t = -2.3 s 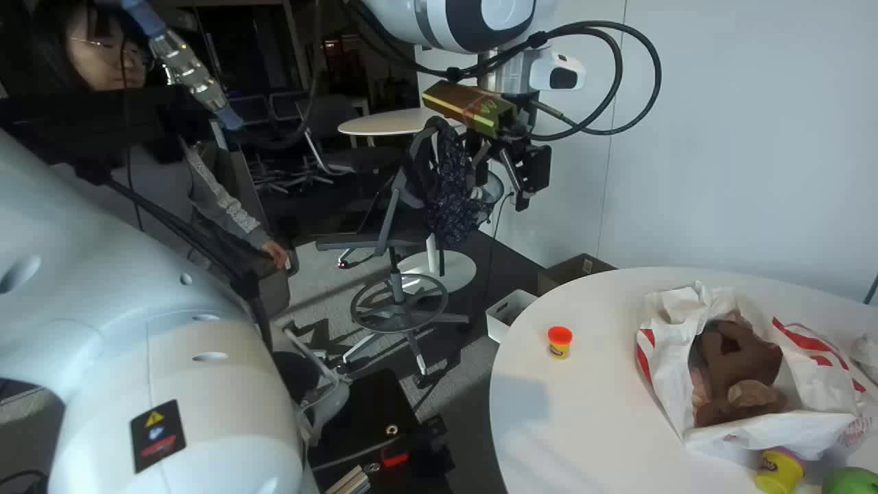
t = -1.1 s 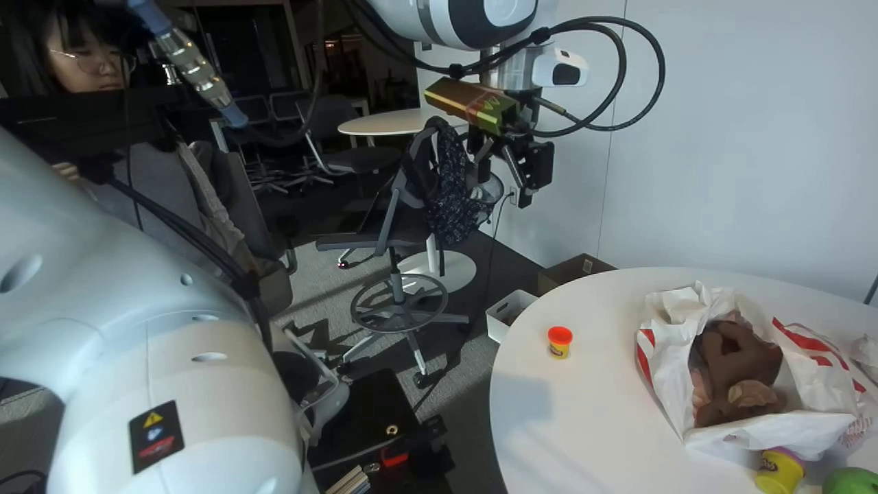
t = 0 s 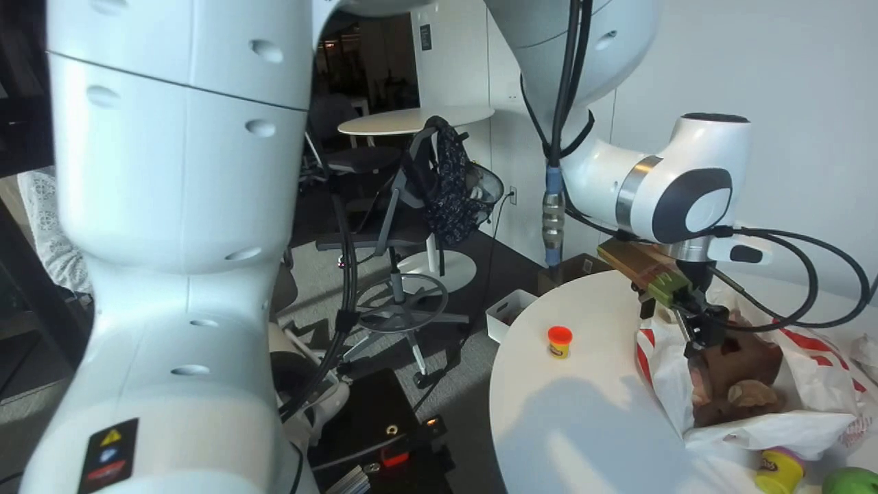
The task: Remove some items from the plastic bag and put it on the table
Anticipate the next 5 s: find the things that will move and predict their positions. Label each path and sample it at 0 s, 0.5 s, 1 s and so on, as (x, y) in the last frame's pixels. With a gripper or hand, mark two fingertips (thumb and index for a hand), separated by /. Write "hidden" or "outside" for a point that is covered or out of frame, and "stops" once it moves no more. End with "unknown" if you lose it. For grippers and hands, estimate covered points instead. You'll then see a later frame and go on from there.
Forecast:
brown plush toy: (735, 370) (735, 372) (735, 374) (732, 377) (730, 380) (722, 353) (668, 319) (640, 365) (645, 430) (652, 465) (638, 476)
operator's hand: outside outside outside outside (139, 262)/(141, 276) (101, 231)/(110, 244) outside (93, 310)/(96, 327) (69, 316)/(75, 333) (44, 321)/(55, 339) outside
gripper: (689, 353)/(646, 318) (738, 375)/(691, 343) (750, 398)/(706, 365) (746, 419)/(712, 391) (736, 413)/(725, 403) (728, 362)/(722, 358) (657, 305)/(652, 300) (624, 344)/(621, 339) (632, 444)/(629, 438) (726, 491)/(696, 451) (753, 411)/(692, 359)

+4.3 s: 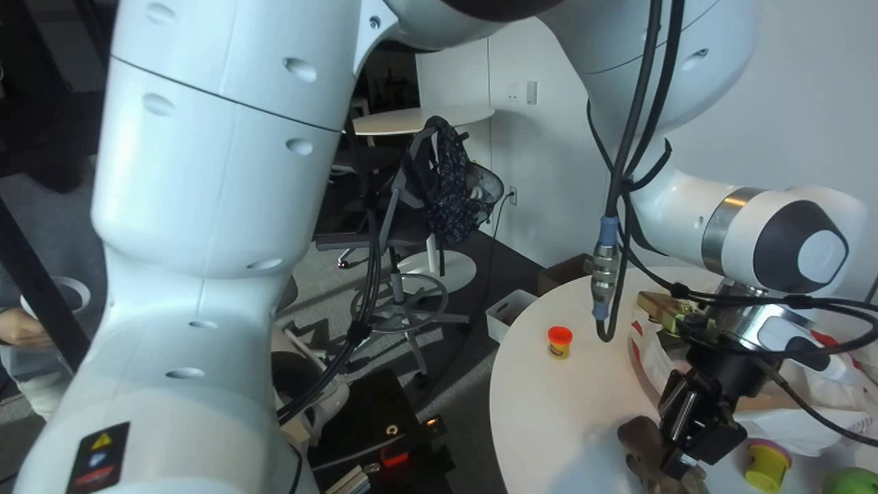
brown plush toy: (658, 460) (645, 471) (632, 480) stops
operator's hand: (44, 321)/(55, 339) outside outside outside outside outside (99, 305)/(129, 290) (92, 309)/(115, 307) (81, 289)/(98, 300) (66, 273)/(77, 288) outside
gripper: (670, 475)/(659, 455) (780, 470)/(719, 410) (710, 366)/(655, 327) (703, 368)/(650, 334) (728, 387)/(671, 352) (735, 374)/(680, 346) (751, 363)/(696, 343) (747, 366)/(695, 351) (746, 372)/(723, 367) (753, 368)/(745, 366) (734, 362)/(726, 359)

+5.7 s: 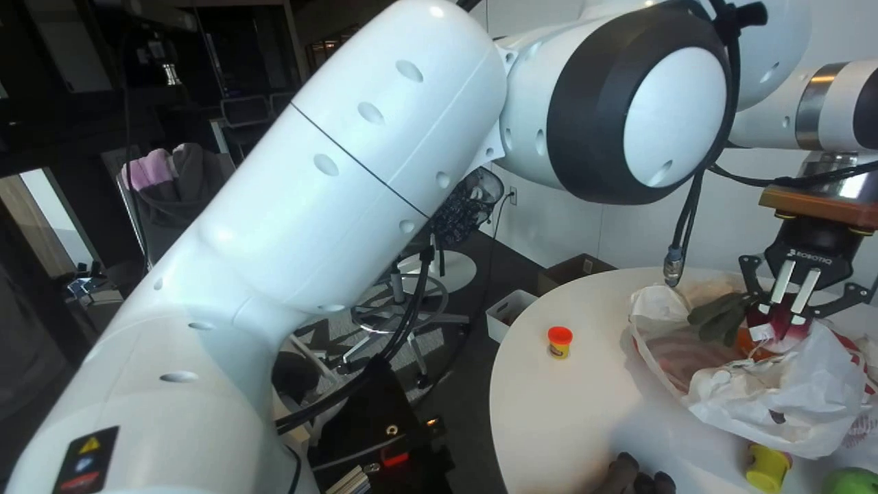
red plush radish with green leaves: (752, 322) (796, 347) (811, 417) (803, 461) (799, 462) (794, 464) stops
operator's hand: outside outside outside outside outside (60, 335)/(93, 336) (58, 319)/(89, 326) (63, 311)/(91, 322) (57, 321)/(84, 331) (38, 333)/(63, 342) (27, 341)/(47, 355)
gripper: (780, 340)/(770, 336) (837, 354)/(824, 348) (867, 482)/(854, 473) outside/(847, 488) outside/(816, 333) (774, 350)/(724, 313) (748, 356)/(712, 315) (727, 336)/(700, 294) (705, 330)/(684, 288) (721, 344)/(699, 301) (753, 339)/(726, 294)

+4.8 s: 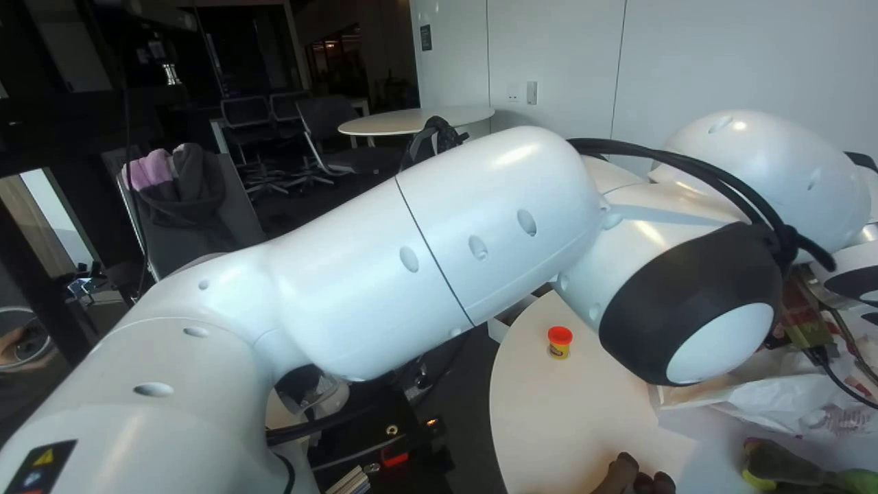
orange fruit: hidden hidden hidden (730, 351) (734, 352) (737, 353) (739, 353) (738, 351) (736, 348) (737, 336) (750, 330)
operator's hand: (21, 333)/(44, 347) (37, 351)/(52, 366) (60, 333)/(87, 336) (88, 314)/(114, 321) (97, 318)/(113, 329) (97, 320)/(111, 330) outside outside (71, 263)/(100, 270) outside outside
gripper: (739, 338)/(713, 294) (765, 353)/(737, 306) (769, 374)/(736, 326) (746, 374)/(705, 334) (750, 376)/(702, 343) (767, 381)/(715, 352) (769, 376)/(718, 349) (763, 367)/(717, 345) (762, 364)/(720, 345) (750, 347)/(704, 326) (777, 345)/(719, 318)

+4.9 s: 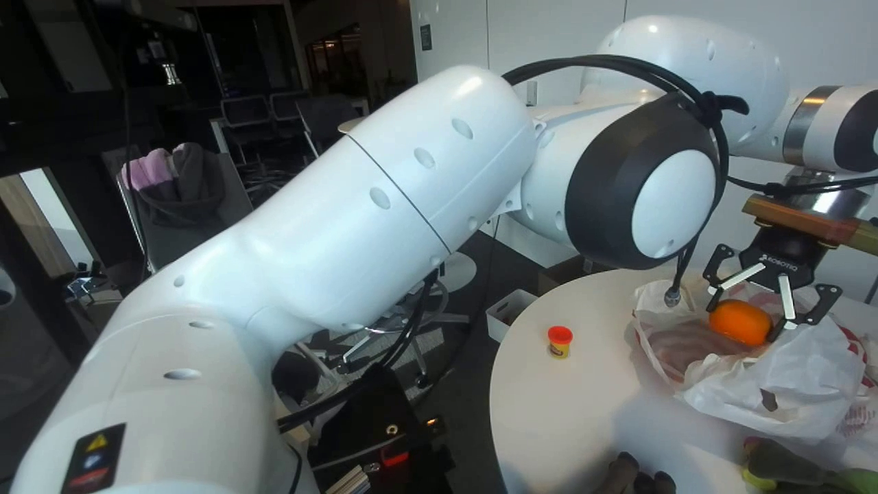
orange fruit: (739, 322) (804, 369) hidden hidden hidden hidden hidden hidden hidden hidden hidden
operator's hand: outside outside outside outside outside outside outside (56, 282)/(84, 290) (66, 274)/(97, 278) (66, 258)/(100, 259) (62, 249)/(93, 248)
gripper: (769, 342)/(714, 316) (857, 407)/(780, 371) outside/(841, 463) outside outside/(859, 383) (831, 324)/(763, 302) (741, 344)/(687, 317) (738, 367)/(683, 338) (739, 367)/(684, 341) (727, 354)/(674, 330) (717, 338)/(667, 316)

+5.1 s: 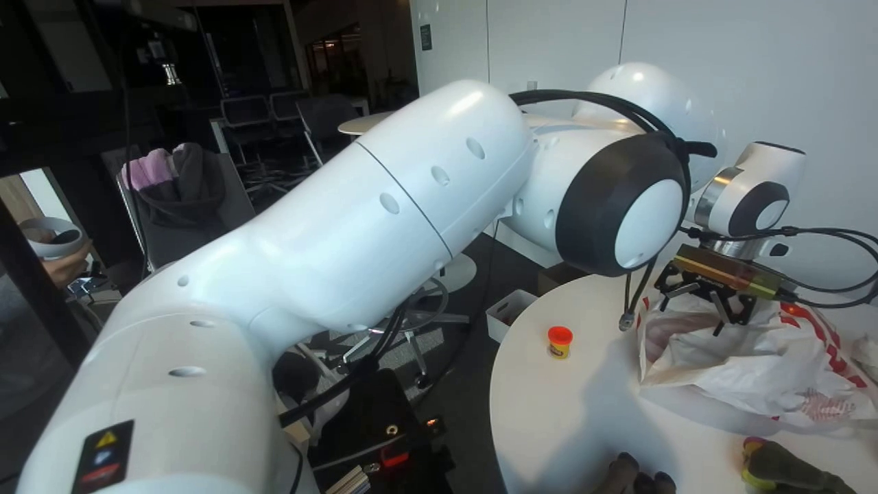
white plastic bag with red print: (753, 360) (752, 357) (752, 356) (752, 357) (753, 360) (759, 360) (763, 364) (764, 367) (762, 367) (767, 369) (774, 367)
operator's hand: (60, 247)/(91, 246) (50, 239)/(80, 240) (63, 247)/(95, 243) (79, 268)/(114, 256) (69, 270)/(102, 265) (60, 289)/(94, 283) (73, 310)/(106, 314) (87, 295)/(120, 303) (94, 297)/(129, 289) stops
gripper: (716, 334)/(666, 313) (705, 322)/(657, 301) (708, 306)/(660, 287) (712, 319)/(664, 301) (727, 336)/(677, 319) (755, 333)/(701, 313) (744, 339)/(696, 310) (735, 352)/(692, 317) (737, 346)/(690, 318) (774, 359)/(717, 336) (793, 361)/(733, 344)

